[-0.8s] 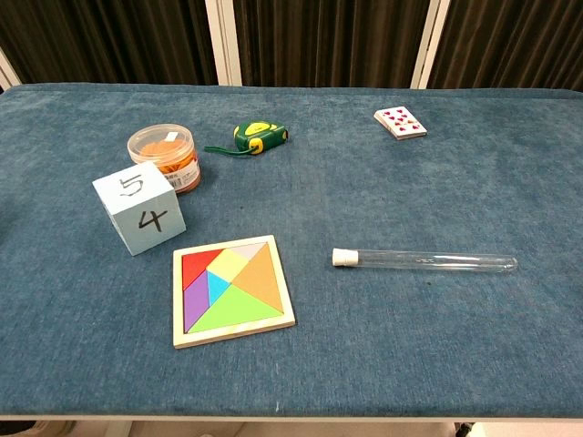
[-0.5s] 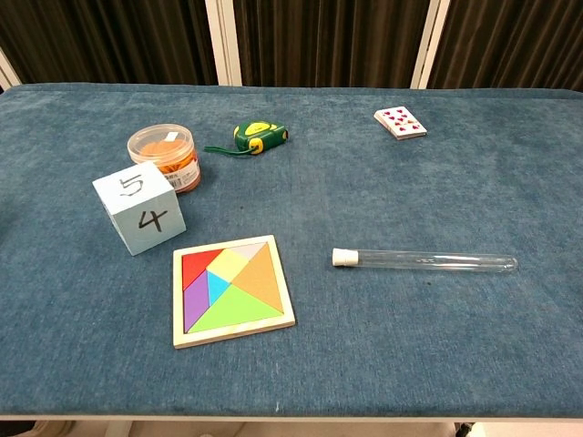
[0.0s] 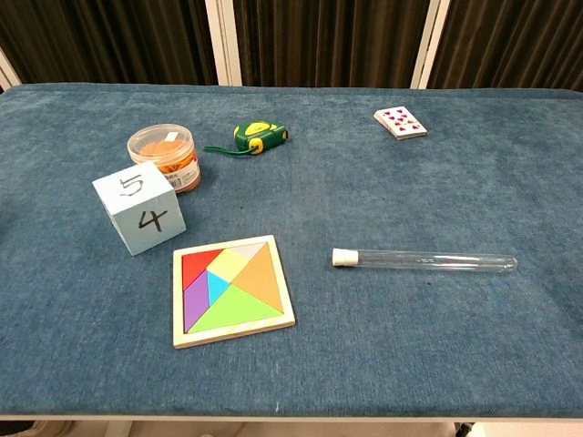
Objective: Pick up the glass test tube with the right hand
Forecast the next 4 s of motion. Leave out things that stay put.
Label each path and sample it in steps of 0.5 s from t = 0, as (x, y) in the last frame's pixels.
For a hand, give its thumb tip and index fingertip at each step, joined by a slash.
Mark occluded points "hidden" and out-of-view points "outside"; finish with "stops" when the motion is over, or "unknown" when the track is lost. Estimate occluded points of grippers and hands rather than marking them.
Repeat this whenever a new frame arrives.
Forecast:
glass test tube with white stopper: (424, 260) (424, 260) (424, 260) (423, 254) (420, 251) (417, 246) (410, 230) (397, 197) (375, 137)
right robot hand: outside (499, 248)/(474, 198) (435, 268)/(426, 234) (420, 262)/(415, 238) (412, 263)/(409, 241) (409, 259)/(405, 238) (405, 243)/(403, 221) (397, 210)/(397, 188) (375, 149)/(377, 126)

